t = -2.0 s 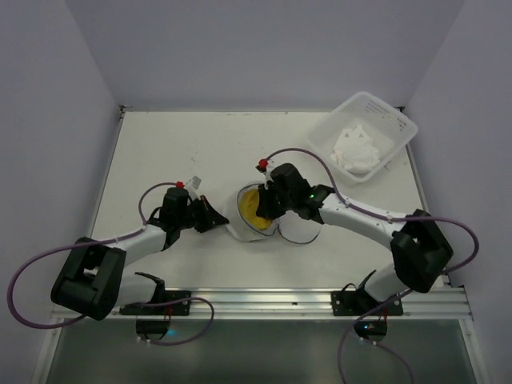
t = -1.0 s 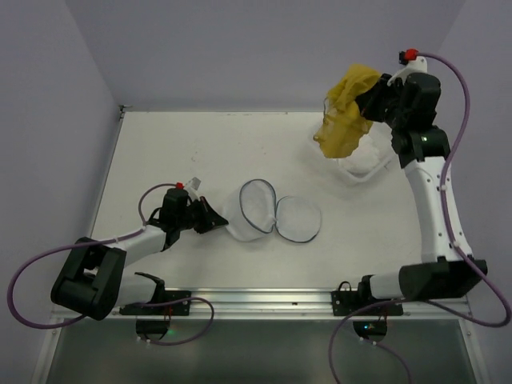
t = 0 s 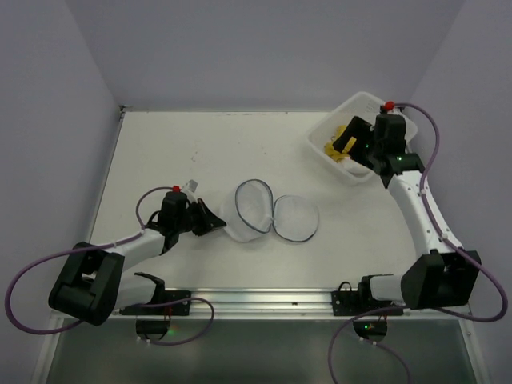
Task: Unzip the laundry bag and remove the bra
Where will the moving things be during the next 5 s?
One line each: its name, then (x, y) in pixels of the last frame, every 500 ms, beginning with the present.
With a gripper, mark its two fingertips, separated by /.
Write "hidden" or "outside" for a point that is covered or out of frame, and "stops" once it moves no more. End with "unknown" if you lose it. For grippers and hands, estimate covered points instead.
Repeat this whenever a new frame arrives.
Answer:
white mesh laundry bag: (268, 213) (265, 214) (264, 211) (264, 199) (263, 206) (256, 211) (266, 217) (267, 221) (266, 223) (266, 223) (281, 201)
robot's left gripper: (225, 223)/(225, 223) (222, 225)/(222, 225) (220, 225)/(220, 225) (232, 207)/(232, 207) (250, 216)/(250, 216) (246, 224)/(246, 224) (217, 225)/(233, 214) (191, 225)/(212, 212) (203, 219)/(223, 209) (209, 218)/(227, 211) (211, 219)/(229, 212)
robot's right gripper: (336, 144)/(358, 156) (301, 223)/(316, 232) (304, 228)/(305, 228) (309, 188)/(309, 188) (280, 194)/(280, 194) (253, 231)/(254, 231) (245, 252)/(248, 247) (236, 233)/(247, 218) (264, 201)/(277, 191) (263, 213)/(269, 209) (267, 195)/(267, 195)

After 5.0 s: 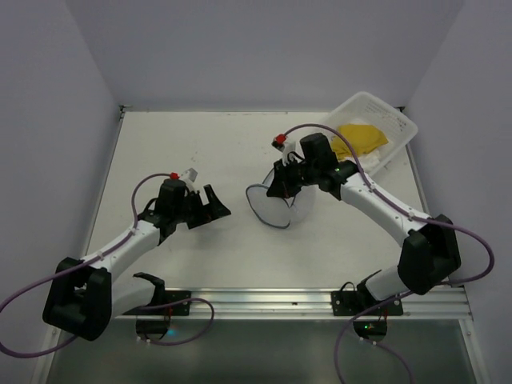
white mesh laundry bag: (282, 199) (289, 207) (293, 216) (300, 217) (302, 217) (299, 220) (271, 228) (266, 234) (266, 238) (264, 241) (263, 242)
robot's left gripper: (211, 219)/(229, 212) (213, 217)/(230, 210) (221, 216)/(236, 210) (238, 216)/(252, 210) (246, 203)/(260, 199) (250, 207)/(264, 204) (247, 215)/(260, 212) (260, 211)/(273, 210) (270, 220)/(282, 220) (262, 201)/(279, 201) (217, 174)/(242, 171)
robot's right gripper: (268, 194)/(268, 194) (267, 192)/(267, 192) (290, 204)/(290, 204) (298, 206)/(298, 206) (315, 178)/(328, 183) (323, 210)/(329, 213) (289, 216)/(293, 218) (280, 216)/(284, 217) (276, 215)/(281, 216) (280, 193)/(297, 195) (325, 160)/(354, 164)

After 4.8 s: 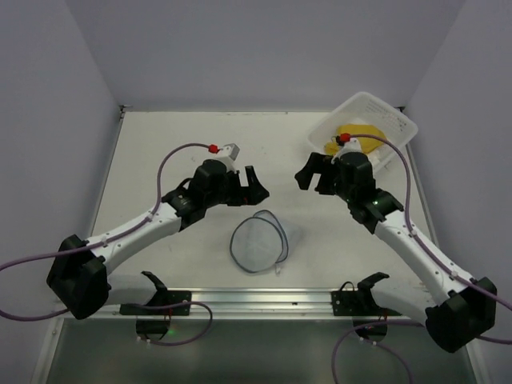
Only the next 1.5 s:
robot's left gripper: (245, 193)/(267, 193) (168, 139)/(200, 134) (94, 135)/(133, 124) (85, 141)/(123, 128)
robot's right gripper: (298, 175)/(322, 178) (392, 152)/(428, 157) (444, 175)/(488, 181) (455, 178)/(502, 184)

